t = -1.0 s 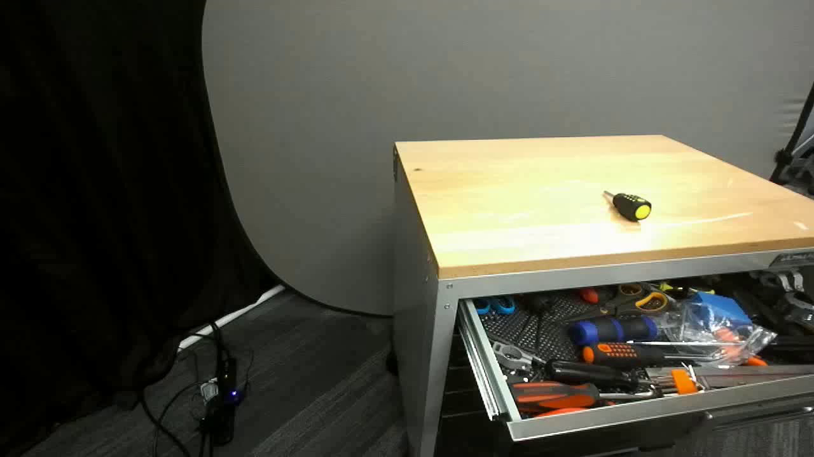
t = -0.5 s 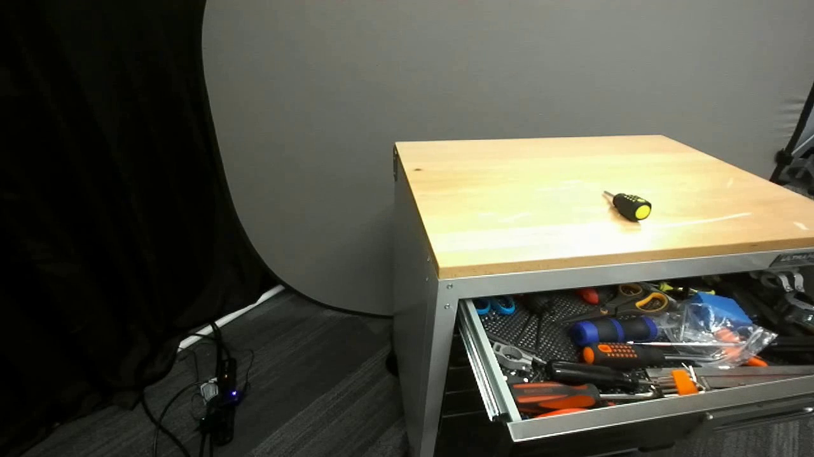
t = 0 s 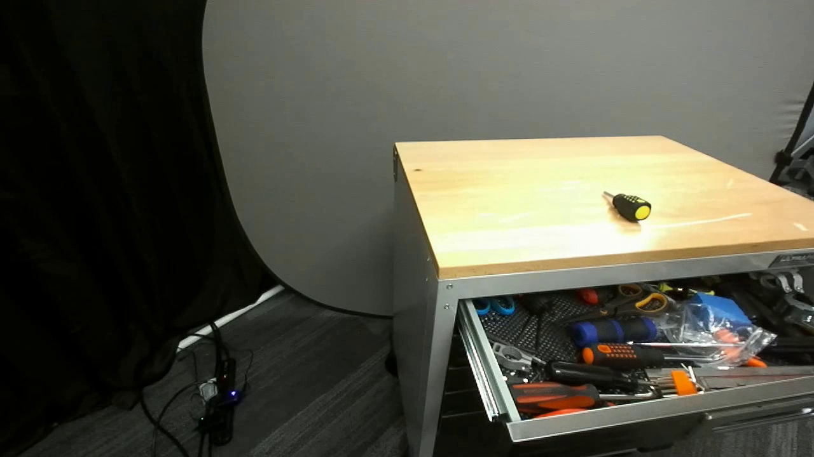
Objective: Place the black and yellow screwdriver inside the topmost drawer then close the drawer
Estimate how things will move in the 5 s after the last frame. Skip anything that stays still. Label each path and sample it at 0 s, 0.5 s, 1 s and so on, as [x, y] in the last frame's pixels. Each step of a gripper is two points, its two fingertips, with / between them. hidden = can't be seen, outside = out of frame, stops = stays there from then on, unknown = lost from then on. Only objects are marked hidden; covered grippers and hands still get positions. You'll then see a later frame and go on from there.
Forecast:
black and yellow screwdriver: [630, 206] [630, 206] [630, 206] [630, 206] [630, 206] [630, 206] [638, 209] [660, 219] [707, 251] [738, 327] [720, 368]
gripper: outside outside/[806, 210] [734, 200]/[669, 218] [675, 204]/[612, 215] [656, 203]/[596, 211] [654, 199]/[595, 205] [641, 204]/[613, 207] [643, 207]/[621, 210] [728, 248]/[701, 252] [759, 316]/[727, 319] [797, 348]/[721, 355]

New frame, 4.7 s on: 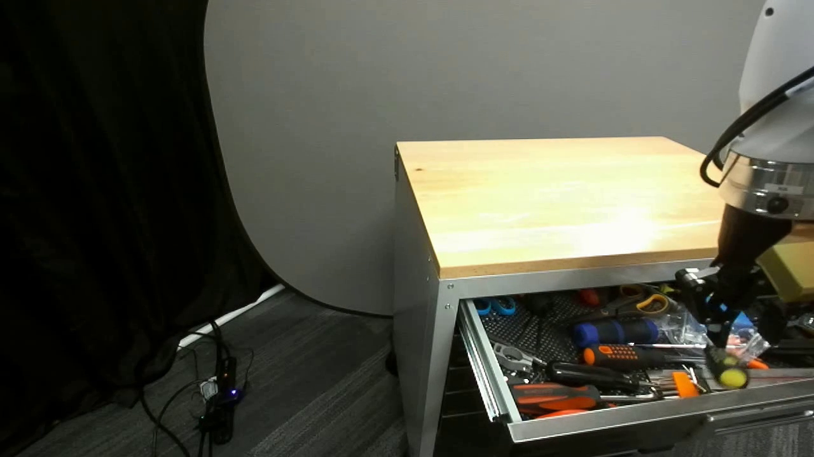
black and yellow screwdriver: [724, 367] [717, 369] [713, 367] [709, 364] [706, 362] hidden hidden hidden hidden hidden hidden
metal tool drawer with black front: [655, 353] [655, 353] [653, 351] [651, 349] [649, 346] [640, 331] [632, 318] [629, 315] stops
gripper: [766, 337]/[719, 341] outside/[754, 372] outside outside [782, 447]/[776, 446] [704, 384]/[700, 384] [643, 348]/[639, 348] [609, 332]/[606, 332] [610, 325]/[599, 326] [690, 287]/[634, 293] outside/[759, 257]

